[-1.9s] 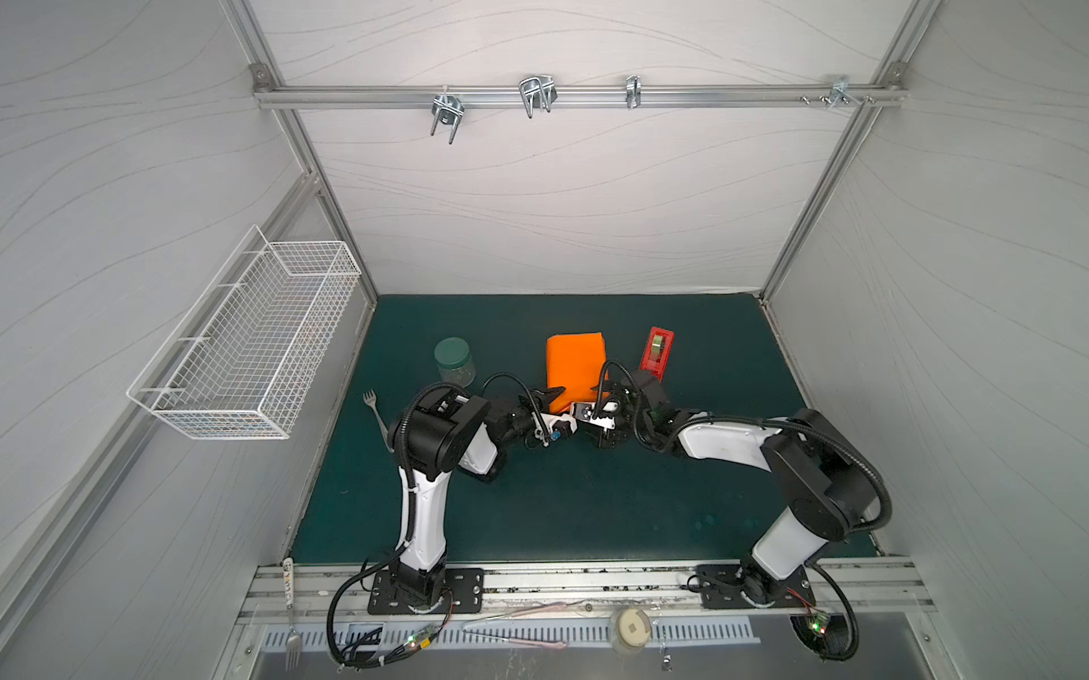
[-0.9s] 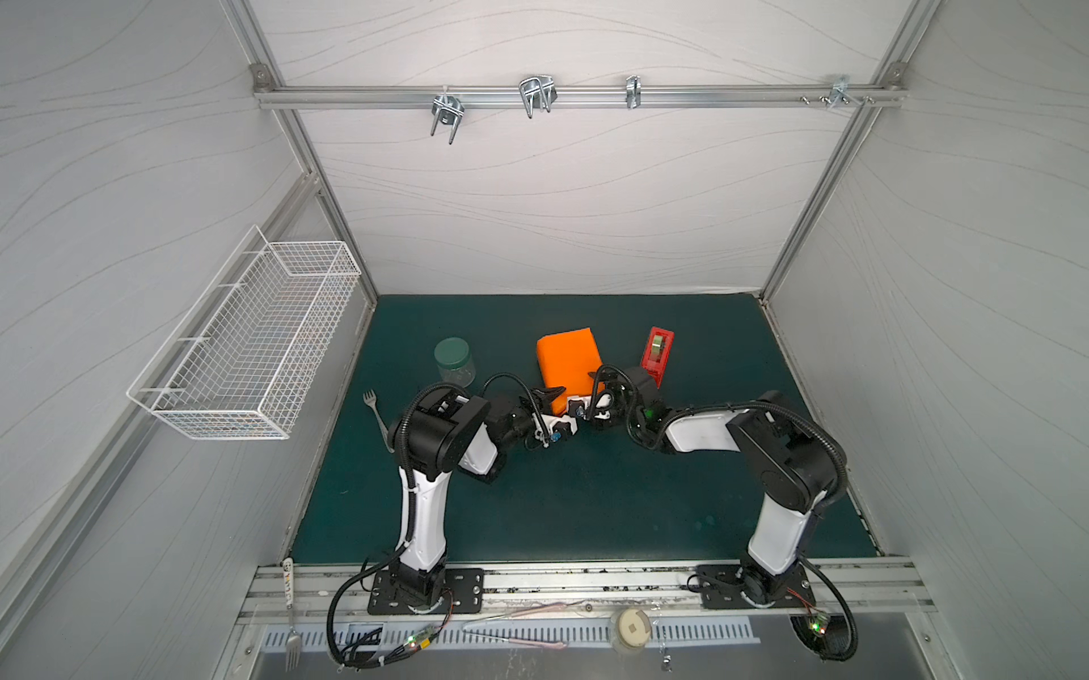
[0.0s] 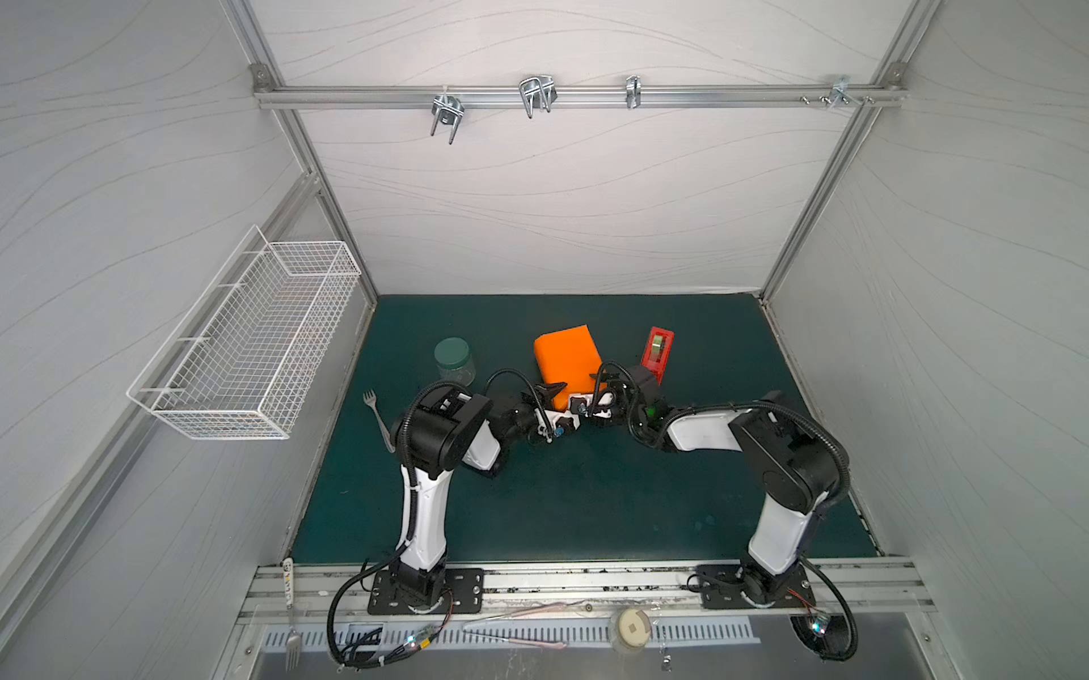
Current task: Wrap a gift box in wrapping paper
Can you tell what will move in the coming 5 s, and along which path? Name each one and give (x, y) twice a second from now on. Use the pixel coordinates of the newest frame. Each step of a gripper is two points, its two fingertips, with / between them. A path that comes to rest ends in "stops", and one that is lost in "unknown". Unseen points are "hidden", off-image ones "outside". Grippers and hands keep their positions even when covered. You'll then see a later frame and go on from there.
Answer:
right gripper: (572, 408)/(575, 416) (577, 409)/(580, 417) (577, 405)/(581, 414) (577, 402)/(580, 410) (586, 401)/(590, 409) (598, 401)/(602, 408) (588, 398)/(591, 405) (576, 394)/(579, 401) stops

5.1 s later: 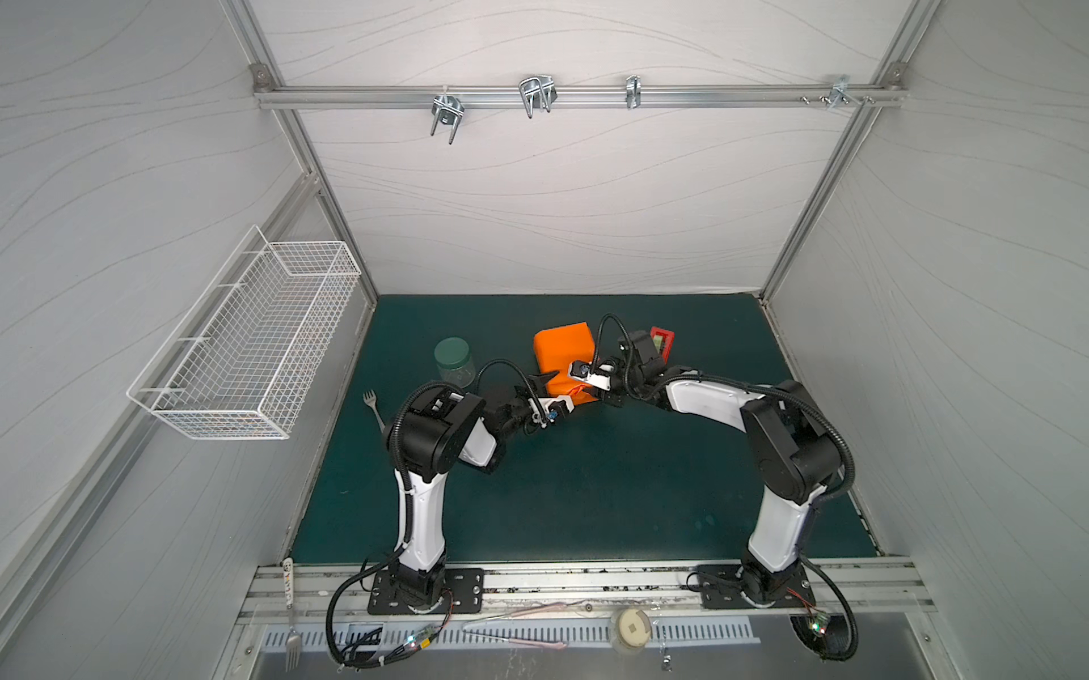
right gripper: (575, 388)/(578, 394) (582, 392)/(585, 399) (609, 391)/(611, 398) (589, 395)/(592, 402) (576, 393)/(579, 400) (575, 391)/(578, 398) (584, 391)/(587, 398) (635, 357)/(641, 366) (653, 352)/(660, 360) stops

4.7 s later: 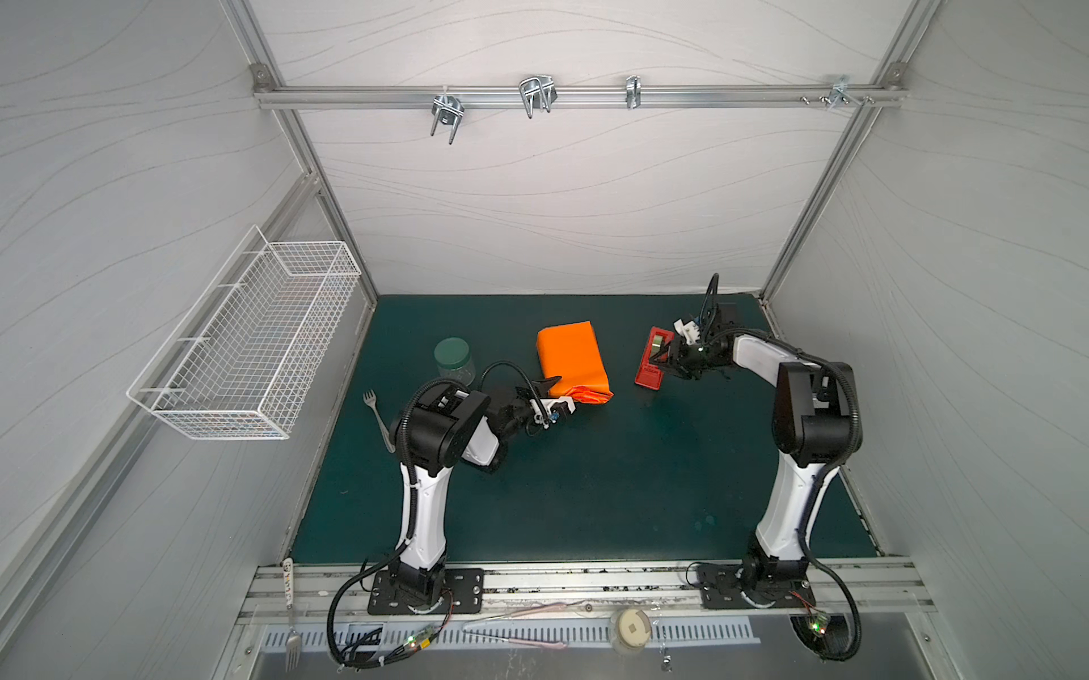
small piece of clear tape: (653, 359) (653, 359) (653, 359) (653, 359) (650, 365) (646, 380) (646, 390) (648, 394) (652, 399) (628, 401) (578, 405)
right gripper: (648, 357)/(655, 364) (648, 357)/(654, 363) (648, 357)/(652, 362) (648, 356)/(651, 360) (648, 359)/(649, 363) (646, 373)/(647, 377) (645, 383)/(647, 385) (648, 387)/(649, 389) (652, 392)/(653, 394) (625, 391)/(627, 394) (575, 400)/(576, 402)

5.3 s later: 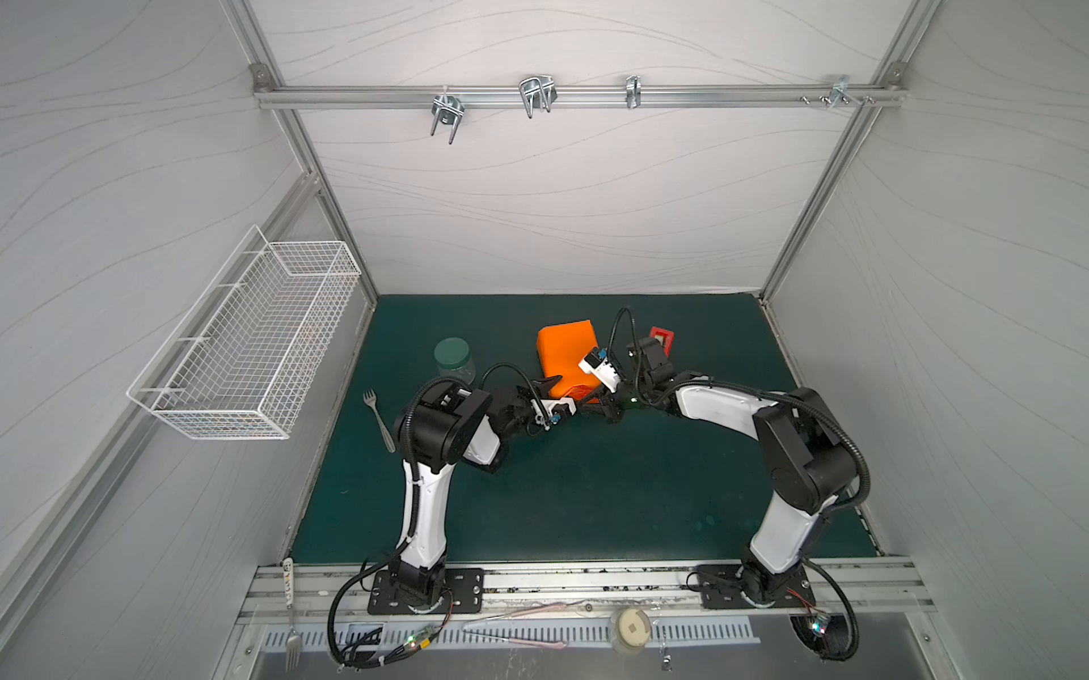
right gripper: (573, 403)/(575, 405) (573, 403)/(575, 405) (573, 401)/(575, 404) (573, 399)/(575, 403) (577, 393)/(578, 398) (579, 390)/(583, 397) (581, 388)/(588, 396) (586, 389)/(593, 397) (595, 392)/(602, 401) (587, 394)/(593, 403) (573, 396)/(580, 405)

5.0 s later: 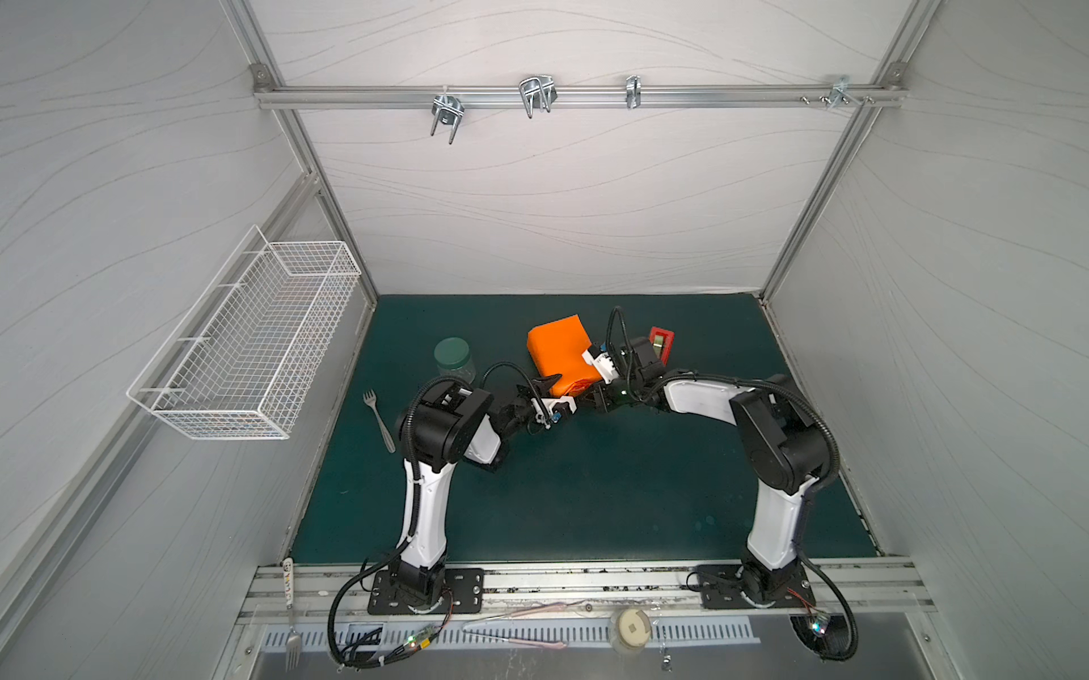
right gripper: (573, 396)/(580, 405) (575, 388)/(583, 396) (573, 384)/(582, 392) (571, 382)/(579, 389) (575, 381)/(584, 388) (579, 382)/(587, 390) (577, 381)/(584, 389) (589, 388)/(596, 395) (577, 382)/(585, 389) (569, 377)/(578, 383) (574, 366)/(583, 373)

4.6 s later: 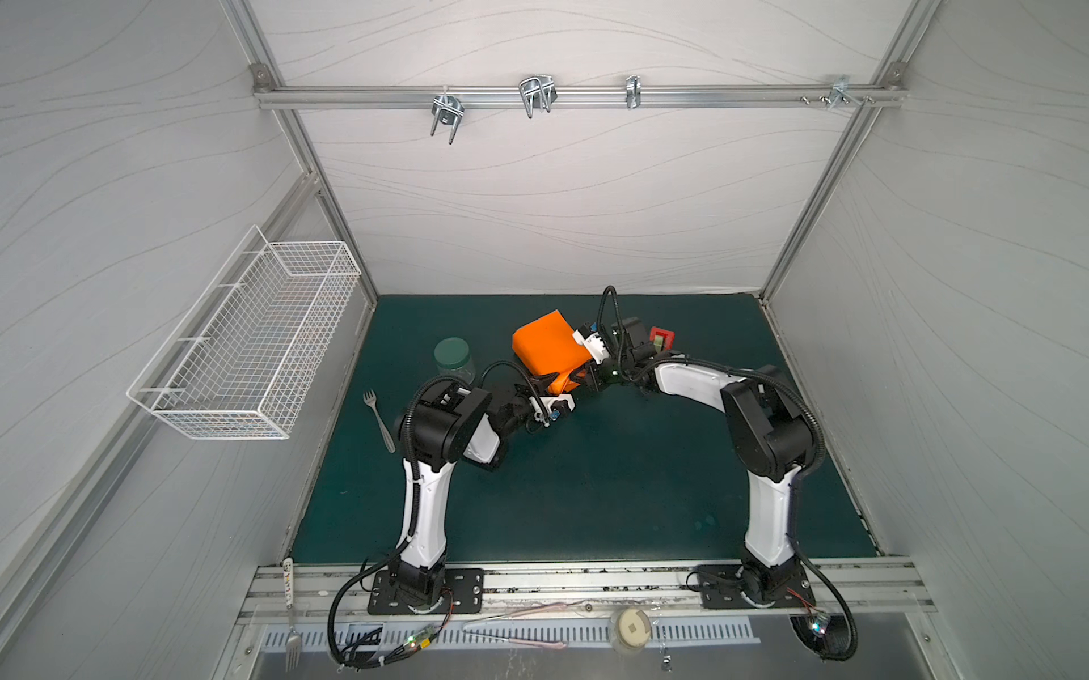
orange paper-wrapped gift box: (553, 350) (555, 350) (556, 350) (556, 353) (547, 359) (553, 368) (560, 383) (562, 392) (561, 387) (563, 380) (565, 376)
small piece of clear tape: (577, 379) (579, 379) (580, 379) (577, 381) (556, 392) (557, 403) (566, 420) (571, 429) (571, 425) (572, 422) hidden
left gripper: (558, 372)/(556, 381) (559, 371)/(558, 380) (552, 362)/(550, 370) (538, 344)/(535, 358) (525, 346)/(524, 362) (535, 353)/(542, 369) (541, 362)/(552, 379) (544, 362)/(554, 381) (545, 353)/(555, 370) (548, 346)/(558, 361) (551, 343)/(562, 357)
right gripper: (568, 376)/(577, 382) (576, 362)/(585, 369) (582, 348)/(590, 355) (574, 347)/(585, 345) (558, 370)/(573, 355) (561, 373)/(577, 357) (568, 376)/(582, 361) (567, 377)/(581, 361) (564, 368)/(579, 353) (567, 359)/(583, 346) (570, 357)/(585, 345)

